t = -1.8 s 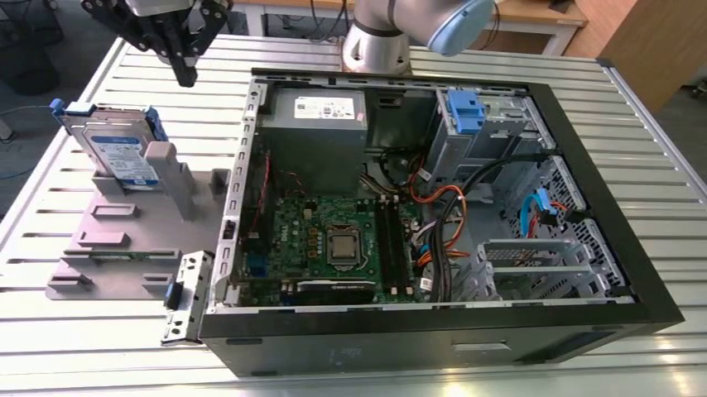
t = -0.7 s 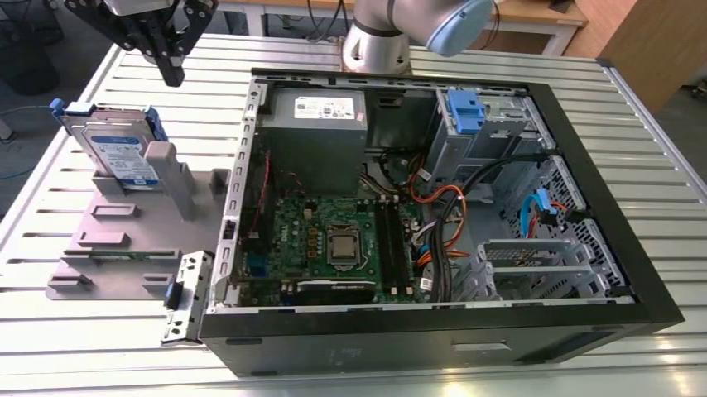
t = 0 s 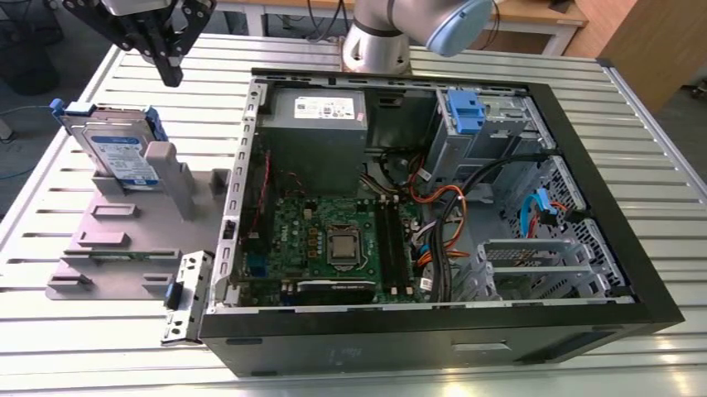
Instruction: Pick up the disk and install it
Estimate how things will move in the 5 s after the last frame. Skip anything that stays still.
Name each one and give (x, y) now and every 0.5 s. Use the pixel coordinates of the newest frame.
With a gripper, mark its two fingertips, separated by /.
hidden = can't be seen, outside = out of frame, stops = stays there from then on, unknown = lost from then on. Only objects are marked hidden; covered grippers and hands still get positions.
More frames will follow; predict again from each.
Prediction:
gripper: (176, 82)/(175, 82) (172, 83)/(171, 83) (167, 85)/(166, 84) (158, 87)/(157, 87) (149, 88)/(148, 88) (141, 90)/(141, 90) (136, 91)/(135, 91) (129, 92)/(128, 92) (123, 94)/(123, 94) stops

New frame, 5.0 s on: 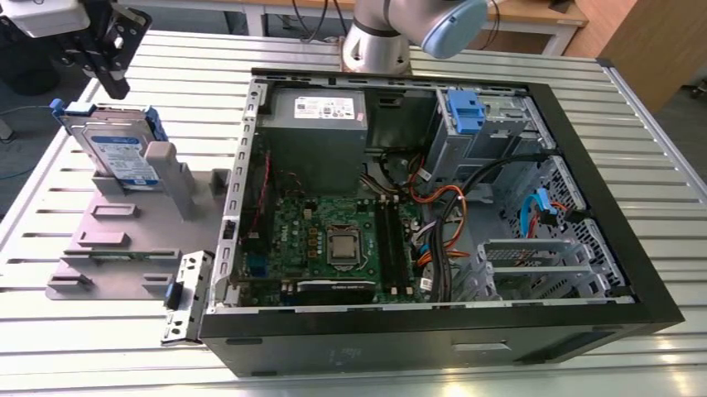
gripper: (122, 94)/(121, 94) (122, 94)/(121, 94) (116, 97)/(115, 97) (109, 101)/(108, 101) (106, 105)/(106, 105) (104, 105)/(103, 105) stops

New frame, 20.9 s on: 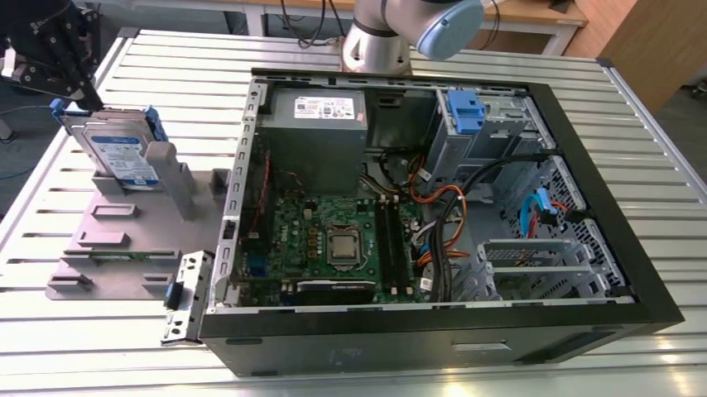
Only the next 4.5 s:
gripper: (92, 107)/(91, 107) (94, 107)/(94, 108) (101, 108)/(101, 108) (104, 109)/(103, 109) (102, 109)/(101, 109) (101, 109)/(101, 109) (101, 109)/(101, 109) (101, 109)/(100, 109) (106, 103)/(95, 115) (109, 98)/(91, 119)

